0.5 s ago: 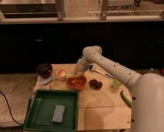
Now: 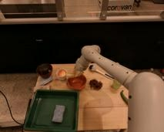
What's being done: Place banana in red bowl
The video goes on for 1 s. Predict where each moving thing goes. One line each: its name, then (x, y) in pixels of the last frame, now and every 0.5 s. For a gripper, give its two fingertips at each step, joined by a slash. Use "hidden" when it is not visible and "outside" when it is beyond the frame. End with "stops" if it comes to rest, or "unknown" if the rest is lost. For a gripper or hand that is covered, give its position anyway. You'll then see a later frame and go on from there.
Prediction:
pale yellow banana: (73, 76) (74, 78) (74, 82)
robot's right gripper: (75, 75)/(74, 71) (77, 82)/(71, 70) (79, 82)/(73, 69)

